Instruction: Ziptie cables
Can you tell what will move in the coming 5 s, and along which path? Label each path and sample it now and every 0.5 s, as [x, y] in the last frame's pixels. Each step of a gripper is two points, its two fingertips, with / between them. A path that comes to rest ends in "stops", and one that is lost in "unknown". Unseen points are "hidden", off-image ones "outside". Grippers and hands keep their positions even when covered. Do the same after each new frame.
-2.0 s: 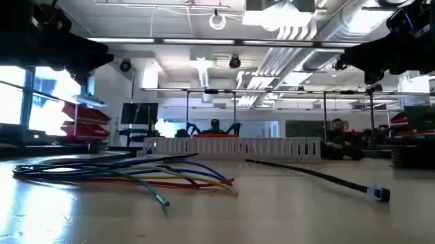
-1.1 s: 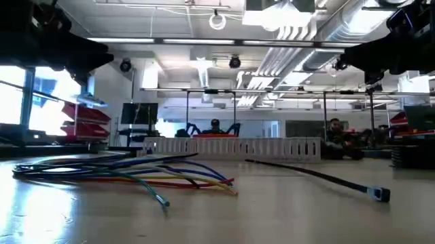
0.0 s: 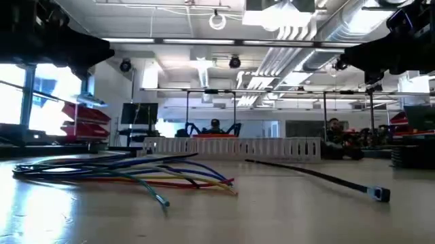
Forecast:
multicolored cable bundle: [122, 174] [122, 174] [122, 174] [122, 174] [121, 173] [112, 156] [292, 75] [204, 24] hidden [302, 155] [300, 156]
black zip tie: [322, 177] [322, 177] [322, 177] [322, 177] [322, 177] [322, 177] [332, 176] [337, 175] [341, 175] [314, 174] [304, 176]
left gripper: [114, 53]/[109, 44] [118, 75]/[116, 65] [126, 122]/[132, 115] [133, 153]/[140, 150] [139, 155]/[143, 152] [198, 3]/[203, 0] outside outside outside [268, 49]/[267, 43] [261, 45]/[260, 40]

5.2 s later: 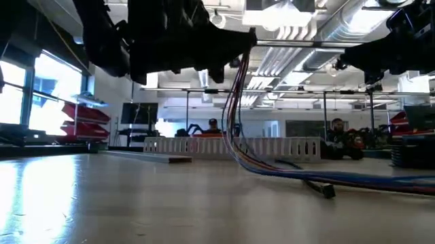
multicolored cable bundle: [299, 157] [299, 149] [299, 141] [299, 132] [293, 122] [278, 112] [263, 101] [304, 95] [336, 81] [317, 119] [301, 156]
black zip tie: [306, 178] [306, 176] [306, 175] [306, 174] [306, 174] [280, 173] [226, 171] [209, 169] stops
left gripper: [256, 42]/[256, 37] [255, 28]/[254, 25] [254, 14]/[253, 12] [253, 0]/[251, 0] outside outside outside [222, 0]/[221, 0] [221, 24]/[220, 20] [207, 92]/[207, 88] [177, 138]/[179, 134]
right gripper: [341, 58]/[345, 49] [309, 51]/[318, 38] [278, 45]/[290, 26] [246, 39]/[262, 14] [239, 62]/[256, 41] [231, 86]/[247, 71] [238, 104]/[251, 98] [302, 100]/[321, 95] [360, 94]/[336, 87] [350, 132]/[327, 119] [338, 171]/[332, 164]

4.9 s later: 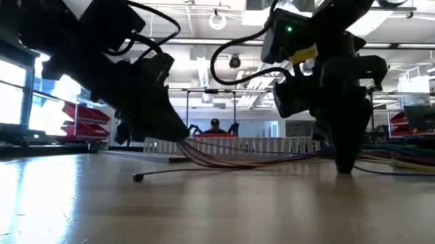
multicolored cable bundle: [306, 157] [282, 153] [265, 150] [263, 148] [261, 152] [258, 169] [258, 169] [257, 168] stops
black zip tie: [207, 169] [211, 169] [211, 169] [211, 169] [211, 169] [211, 169] [211, 169] [188, 168] [165, 167] [191, 170] [215, 172]
left gripper: [184, 139]/[189, 134] [147, 136]/[138, 132] [130, 152]/[101, 148] [126, 164]/[102, 162] [115, 161]/[109, 160] [107, 142]/[103, 144] [124, 166]/[90, 152] [124, 145]/[108, 137] [124, 125]/[127, 121] [135, 156]/[140, 152] [143, 171]/[151, 167]
right gripper: [345, 173]/[338, 165] [313, 166]/[309, 159] [298, 157]/[294, 152] [298, 153]/[295, 149] [297, 148]/[294, 145] [292, 144]/[287, 143] [285, 118]/[281, 114] [311, 130]/[303, 125] [336, 142]/[326, 136] [316, 134]/[304, 131] [300, 128]/[285, 126]

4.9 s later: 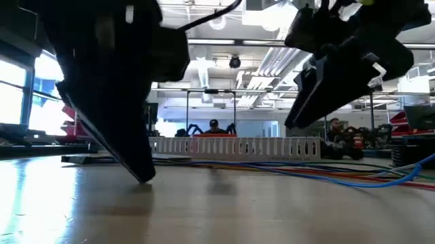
black zip tie: [212, 173] [228, 170] [238, 168] [237, 168] [237, 167] [217, 165] [221, 127] [220, 116] [220, 114] [220, 113] [222, 117]
left gripper: [143, 182]/[151, 177] [143, 130]/[149, 126] [140, 98]/[146, 94] [134, 97]/[141, 93] [128, 96]/[136, 91] [128, 94]/[136, 90] [143, 66]/[149, 59] [182, 80]/[171, 82] [221, 75]/[205, 81] [230, 78]/[222, 82] [232, 88]/[227, 90]
right gripper: [300, 128]/[287, 127] [303, 129]/[277, 121] [297, 137]/[265, 125] [280, 155]/[251, 143] [262, 173]/[237, 161] [245, 178]/[234, 174] [227, 116]/[223, 111] [223, 96]/[220, 90] [222, 93]/[220, 86] [223, 92]/[220, 86] [232, 90]/[229, 85]

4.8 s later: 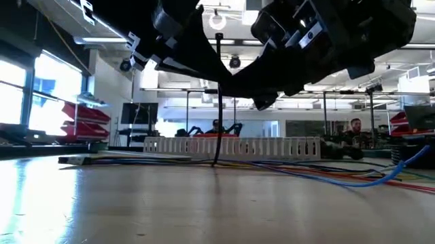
black zip tie: [220, 113] [224, 123] [226, 131] [227, 136] [226, 133] [224, 129] [221, 129] stops
left gripper: [229, 80]/[224, 82] [237, 100]/[231, 103] [239, 113]/[233, 117] [239, 120]/[233, 126] [233, 107]/[226, 114] [225, 89]/[215, 98] [226, 96]/[213, 104] [228, 102]/[213, 108] [228, 101]/[219, 107] [228, 100]/[224, 105] [230, 105]/[225, 110]
right gripper: [223, 93]/[220, 87] [246, 87]/[243, 82] [231, 75]/[224, 82] [220, 75]/[216, 86] [218, 83]/[220, 90] [217, 81]/[219, 87] [214, 80]/[216, 87] [212, 78]/[214, 85] [212, 70]/[215, 78] [213, 64]/[215, 73] [222, 69]/[220, 84]

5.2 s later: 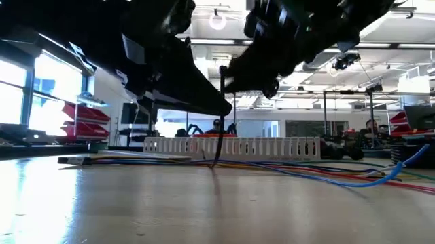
black zip tie: [221, 129] [220, 131] [220, 133] [220, 135] [228, 137] [224, 134] [224, 136] [223, 137] [226, 137] [234, 136] [239, 136]
left gripper: [230, 108]/[226, 115] [231, 114]/[226, 120] [230, 114]/[225, 121] [228, 115]/[223, 121] [235, 114]/[230, 120] [232, 112]/[227, 118] [229, 112]/[224, 119] [228, 113]/[223, 120] [232, 113]/[228, 120] [240, 112]/[236, 118] [247, 110]/[242, 117]
right gripper: [228, 70]/[224, 91] [214, 154]/[207, 144] [210, 157]/[204, 150] [205, 160]/[202, 157] [212, 134]/[209, 131] [215, 134]/[211, 131] [220, 161]/[215, 158] [218, 157]/[214, 154] [219, 152]/[215, 148] [221, 147]/[217, 143] [223, 142]/[219, 138]

